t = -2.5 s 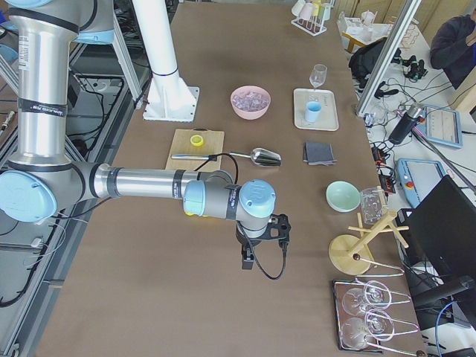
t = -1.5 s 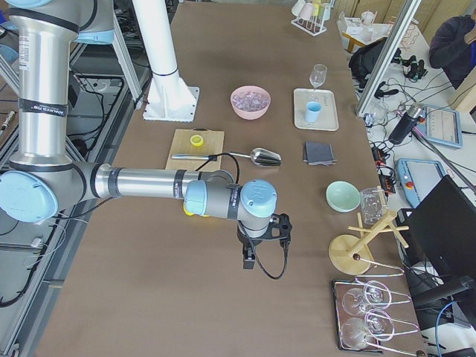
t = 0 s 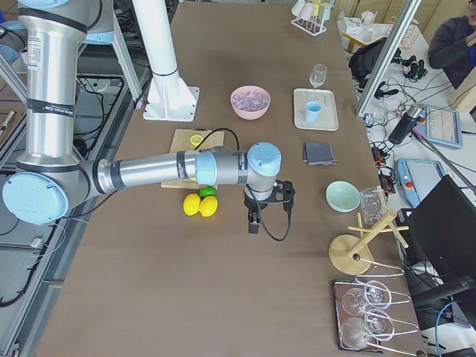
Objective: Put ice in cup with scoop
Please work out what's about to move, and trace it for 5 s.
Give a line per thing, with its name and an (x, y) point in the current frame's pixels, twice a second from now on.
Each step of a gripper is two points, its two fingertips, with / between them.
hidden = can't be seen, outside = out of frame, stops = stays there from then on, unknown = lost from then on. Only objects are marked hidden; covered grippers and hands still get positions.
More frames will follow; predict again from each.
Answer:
robot's left gripper: outside/(262, 3) (268, 8)/(263, 12) (264, 29)/(255, 31) (265, 42)/(253, 43) (268, 51)/(255, 53) (273, 59)/(258, 60) (267, 70)/(251, 72) (262, 77)/(247, 78) (259, 83)/(244, 83) (259, 85)/(244, 85) (262, 86)/(246, 86)
robot's right gripper: (252, 207)/(252, 231) (255, 170)/(254, 190) (248, 147)/(246, 164) (242, 145)/(240, 160) (238, 148)/(236, 163) (237, 149)/(235, 164) (237, 148)/(236, 162) (236, 148)/(235, 163) (233, 147)/(231, 161) (233, 149)/(232, 163) (237, 148)/(236, 162)

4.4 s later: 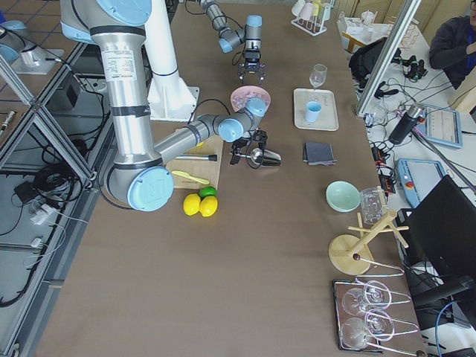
metal scoop: (260, 157) (260, 157) (260, 157) (260, 157) (260, 157) (260, 157) (260, 157) (260, 156) (260, 155) (260, 154) (271, 144)
robot's left gripper: (259, 85)/(243, 84) (261, 86)/(245, 86) (262, 88)/(246, 88) (260, 89)/(244, 89) (261, 88)/(245, 88) (267, 80)/(251, 81) (268, 78)/(253, 80) (268, 77)/(252, 79) (270, 76)/(254, 78) (268, 77)/(253, 79) (267, 80)/(251, 81)
robot's right gripper: (233, 148)/(232, 163) (236, 149)/(235, 162) (238, 149)/(237, 163) (238, 150)/(237, 162) (239, 151)/(237, 160) (241, 150)/(240, 159) (241, 151)/(239, 160) (238, 151)/(236, 160) (236, 154)/(235, 158) (235, 150)/(234, 153) (246, 147)/(247, 150)

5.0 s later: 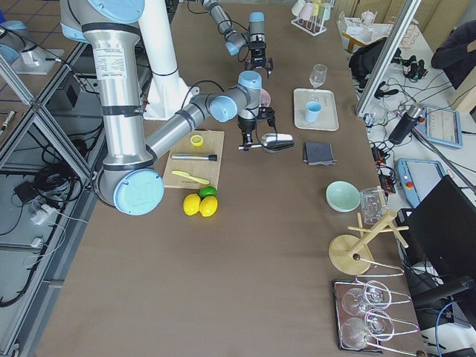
metal scoop: (272, 143) (271, 140) (269, 139) (265, 139) (260, 139) (255, 122) (250, 105) (247, 98) (245, 96) (243, 94) (241, 94)
robot's left gripper: (267, 80)/(251, 81) (262, 84)/(246, 84) (260, 86)/(244, 85) stops
robot's right gripper: (248, 148)/(249, 151) (255, 150)/(258, 153) (250, 146)/(254, 148) (243, 145)/(247, 148) (245, 137)/(250, 139) (240, 118)/(244, 119) (234, 98)/(239, 100) (230, 94)/(234, 97) (228, 92)/(232, 95) (227, 89)/(230, 91) (224, 90)/(228, 92)

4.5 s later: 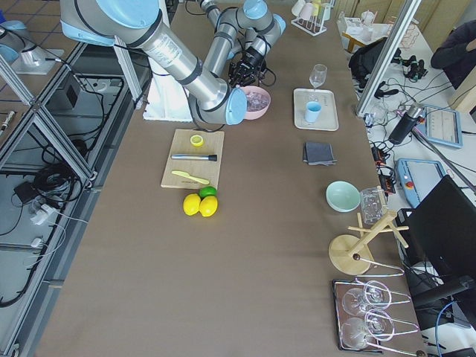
metal scoop: (242, 94) (241, 94) (239, 95) (238, 96) (240, 98) (241, 101) (242, 103) (242, 105) (243, 107) stops
robot's right gripper: (227, 89)/(230, 91) (224, 90)/(228, 92) (222, 91)/(225, 93) (221, 92)/(225, 94) (223, 94)/(227, 96) (226, 97)/(229, 99) (229, 100)/(232, 102) (231, 104)/(234, 106) (229, 109)/(232, 111) (230, 113)/(234, 114) (232, 114)/(236, 115)

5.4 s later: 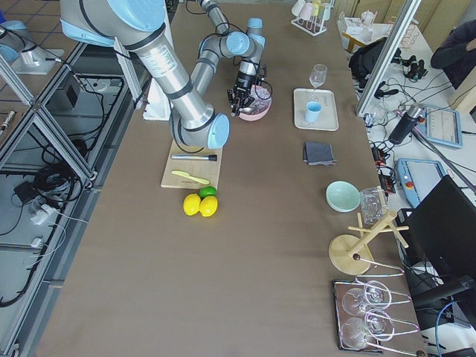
metal scoop: (247, 109) (246, 108) (246, 106) (245, 104) (243, 99) (240, 95) (252, 93) (265, 91) (279, 91) (290, 92) (294, 94)
robot's left gripper: (260, 86)/(244, 85) (260, 86)/(244, 85) (261, 85)/(246, 84) (262, 85)/(246, 84) (263, 84)/(247, 84) (265, 81)/(249, 81) (267, 76)/(251, 77) (267, 67)/(251, 68) (267, 61)/(252, 63) (270, 45)/(256, 48) (273, 28)/(261, 33)
robot's right gripper: (234, 115)/(237, 117) (234, 118)/(237, 119) (233, 116)/(237, 117) (232, 115)/(236, 116) (230, 112)/(234, 114) (228, 105)/(232, 107) (232, 103)/(236, 105) (242, 104)/(245, 106) (256, 102)/(259, 105) (268, 97)/(270, 100) (269, 96)/(271, 98)

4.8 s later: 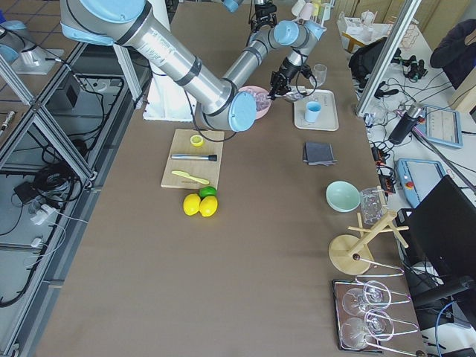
metal scoop: (293, 94) (295, 94) (297, 94) (298, 94) (295, 91) (294, 90) (293, 90) (292, 90) (287, 94) (281, 98) (277, 104)
robot's left gripper: (271, 36)/(258, 40) (275, 19)/(264, 26) (275, 10)/(266, 19) (269, 5)/(264, 13) (265, 5)/(265, 13) (264, 1)/(267, 7) outside/(267, 5) stops
robot's right gripper: (269, 97)/(271, 99) (273, 92)/(274, 94) (277, 91)/(278, 94) (275, 87)/(276, 90) (272, 83)/(273, 86) (270, 83)/(272, 85) (271, 81)/(273, 84) (271, 83)/(273, 86) (270, 84)/(272, 87) (263, 90)/(265, 93) (249, 113)/(251, 117)

